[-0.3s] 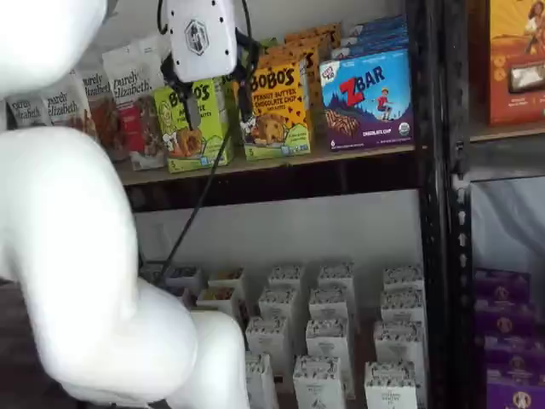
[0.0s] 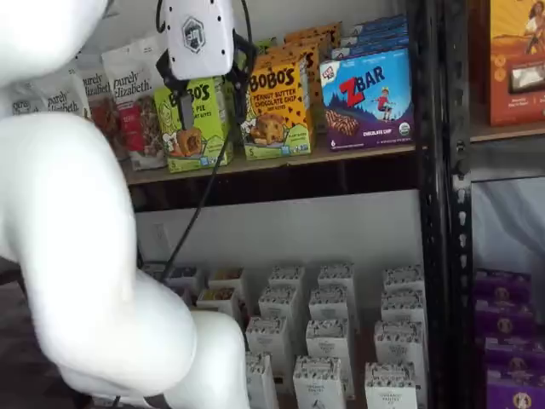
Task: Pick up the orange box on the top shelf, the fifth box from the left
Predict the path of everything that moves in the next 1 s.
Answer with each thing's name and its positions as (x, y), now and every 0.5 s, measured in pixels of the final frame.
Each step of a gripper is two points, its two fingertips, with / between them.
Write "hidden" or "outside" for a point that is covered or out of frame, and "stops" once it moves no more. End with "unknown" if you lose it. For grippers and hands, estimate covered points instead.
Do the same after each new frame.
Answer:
gripper: (193, 124)/(242, 121) (198, 121)/(246, 116) (217, 112)/(262, 103)

